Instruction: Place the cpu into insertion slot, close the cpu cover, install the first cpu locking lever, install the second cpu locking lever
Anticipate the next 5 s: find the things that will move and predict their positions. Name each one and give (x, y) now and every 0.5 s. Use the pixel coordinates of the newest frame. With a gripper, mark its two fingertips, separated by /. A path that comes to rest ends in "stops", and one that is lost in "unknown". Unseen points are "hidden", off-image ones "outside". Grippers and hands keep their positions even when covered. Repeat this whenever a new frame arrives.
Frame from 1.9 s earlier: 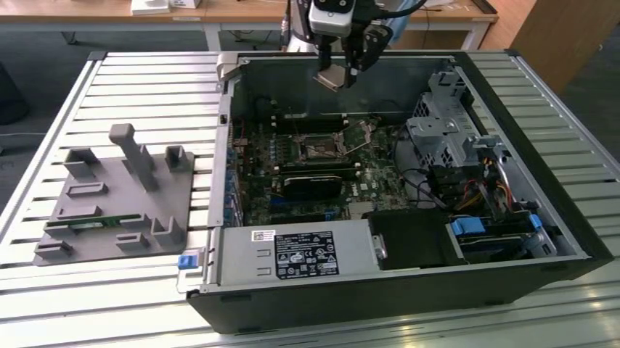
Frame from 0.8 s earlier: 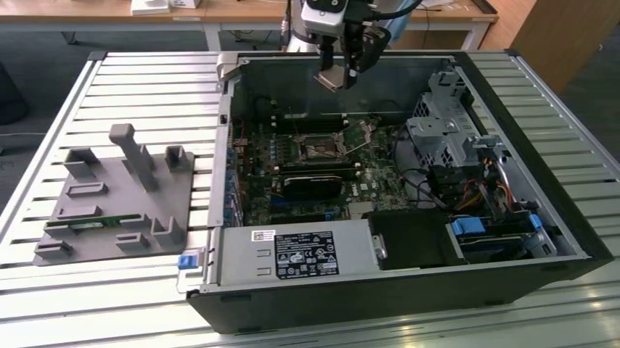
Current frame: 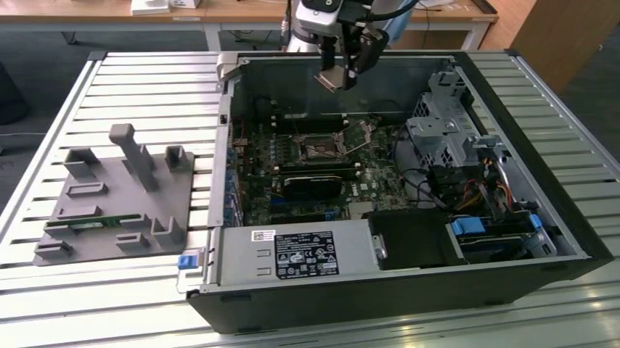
gripper: (347, 98)/(328, 83) (346, 99)/(329, 83) (346, 100)/(330, 83) (346, 101)/(331, 84) (345, 102)/(332, 84) (344, 103)/(334, 85) (344, 105)/(335, 86) (343, 106)/(337, 87) (342, 107)/(338, 88) stops

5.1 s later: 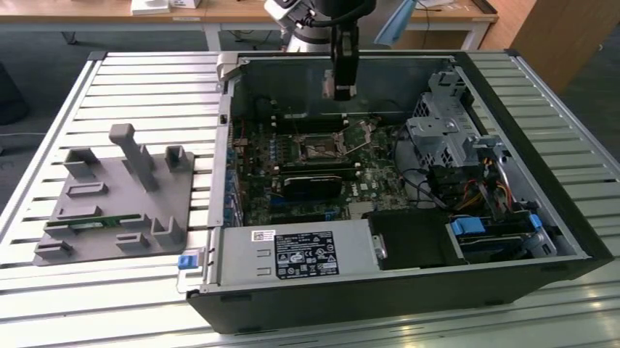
square silver CPU: (336, 85) (336, 88) (335, 90) (335, 93) (334, 96) (333, 100) (332, 103) (332, 106) (331, 109) (330, 112) (330, 115)
gripper: (340, 111)/(339, 92) (340, 112)/(339, 93) (340, 114)/(338, 95) (339, 117)/(338, 98) (340, 119)/(337, 100) (339, 122)/(336, 103) (337, 125)/(333, 106) (336, 128)/(332, 110) (336, 131)/(332, 112) stops

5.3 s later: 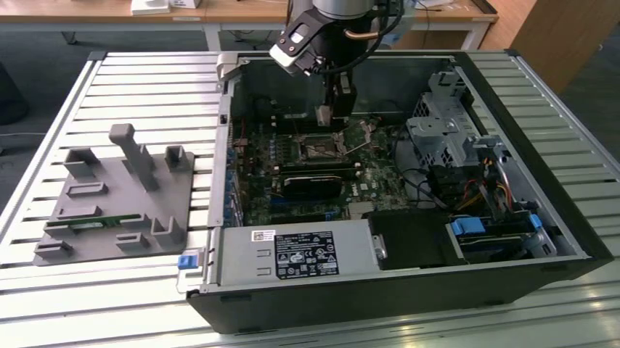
square silver CPU: (329, 116) (329, 118) (329, 119) (329, 121) (329, 122) (328, 124) (328, 127) (328, 129) (327, 132) (327, 135) (327, 137)
gripper: (335, 136)/(331, 118) (335, 138)/(330, 119) (334, 139)/(330, 121) (334, 141)/(330, 122) (334, 143)/(330, 124) (334, 145)/(329, 126) (333, 146)/(329, 127) (333, 148)/(329, 129) (333, 152)/(329, 133) (332, 155)/(328, 137) (332, 157)/(328, 139)

